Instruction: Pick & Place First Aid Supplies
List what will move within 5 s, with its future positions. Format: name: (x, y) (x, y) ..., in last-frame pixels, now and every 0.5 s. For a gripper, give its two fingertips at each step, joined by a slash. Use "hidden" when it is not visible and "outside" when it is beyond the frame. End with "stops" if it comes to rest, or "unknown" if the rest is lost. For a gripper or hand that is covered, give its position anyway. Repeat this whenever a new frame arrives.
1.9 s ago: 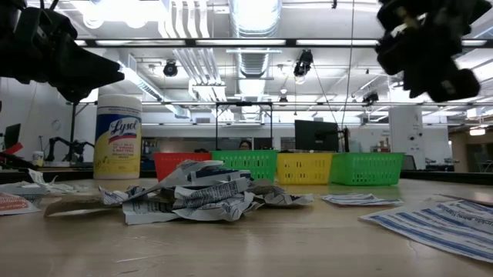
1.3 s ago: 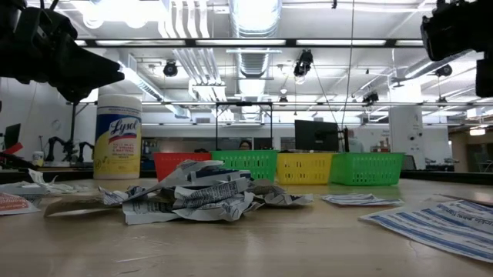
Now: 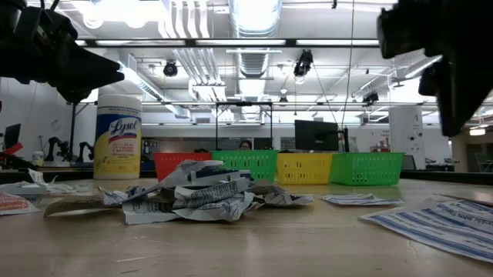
torn printed paper scrap: (471, 200) (471, 200) (471, 200) (471, 200) (471, 200) (471, 200) (470, 201) (467, 201) (462, 193) (454, 181) (447, 168)
robot's right gripper: (461, 124)/(449, 139) (454, 155)/(434, 158) (453, 150)/(429, 145) (463, 159)/(432, 157) (440, 172)/(415, 168) (446, 180)/(419, 177) (456, 200)/(428, 193) (455, 210)/(434, 204) (443, 209)/(434, 205) (432, 207)/(430, 206) (413, 176)/(413, 176)

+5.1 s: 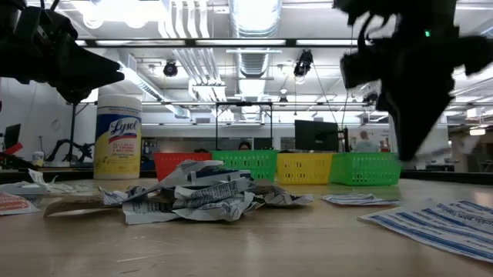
torn printed paper scrap: (436, 154) (363, 61) (344, 28) (334, 51) (338, 89) (350, 118) (360, 135) (359, 143) (355, 151) (356, 156) (356, 158)
robot's right gripper: (404, 161)/(404, 161) (341, 69)/(341, 69) (336, 31)/(336, 31) (335, 53)/(335, 53) (338, 87)/(338, 87) (344, 114)/(344, 114) (359, 132)/(359, 132) (359, 139)/(359, 139) (360, 155)/(360, 155) (353, 158)/(354, 158) (352, 159)/(352, 158)

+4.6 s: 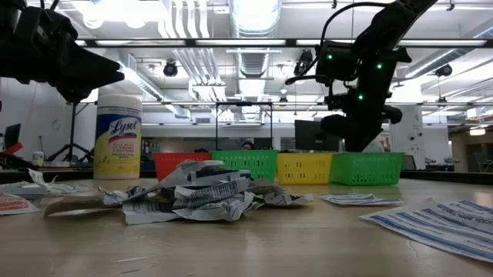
robot's right gripper: (352, 158)/(352, 158) (351, 159)/(351, 159) (350, 159)/(350, 159) (347, 160)/(353, 158) (334, 146)/(339, 144) (345, 125)/(349, 124) (355, 120)/(358, 119) (389, 118)/(393, 118) (477, 112)/(479, 115) outside outside

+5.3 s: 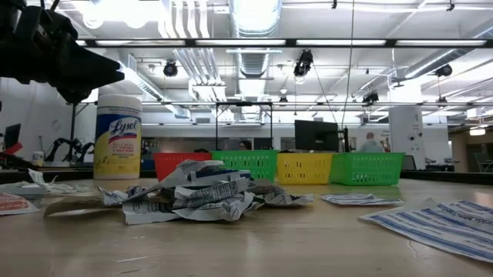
white paper scrap: hidden hidden hidden hidden hidden hidden hidden hidden hidden (431, 6) (402, 9)
robot's right gripper: outside outside outside outside outside outside outside outside (465, 68)/(465, 68) (404, 6)/(404, 6) (387, 3)/(387, 3)

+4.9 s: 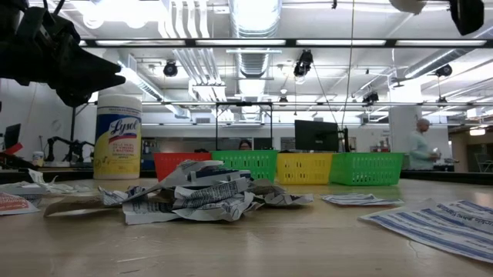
white paper scrap: (408, 3) (377, 33) (371, 61) (362, 77) (355, 102) (355, 134) hidden hidden hidden hidden hidden
robot's right gripper: outside (371, 25)/(371, 25) (361, 52)/(361, 52) (351, 68)/(351, 68) (339, 101)/(339, 101) (338, 136)/(338, 136) (341, 162)/(341, 162) (344, 176)/(344, 176) (341, 174)/(343, 173) (338, 145)/(342, 145) (341, 74)/(340, 82)

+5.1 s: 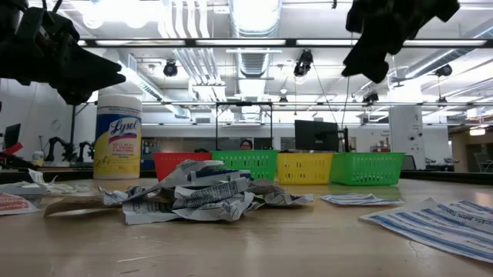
blue-striped paper scrap: (360, 200) (360, 200) (360, 200) (360, 200) (360, 200) (360, 200) (360, 200) (358, 198) (353, 195) (338, 166) (323, 114)
robot's right gripper: (344, 64)/(343, 73) (355, 32)/(351, 45) (357, 82)/(351, 93) (362, 136)/(350, 145) (357, 170)/(346, 174) (359, 182)/(350, 184) (364, 190)/(354, 192) (361, 208)/(355, 207) (358, 210)/(357, 210) (350, 176)/(350, 176) (323, 99)/(323, 99)

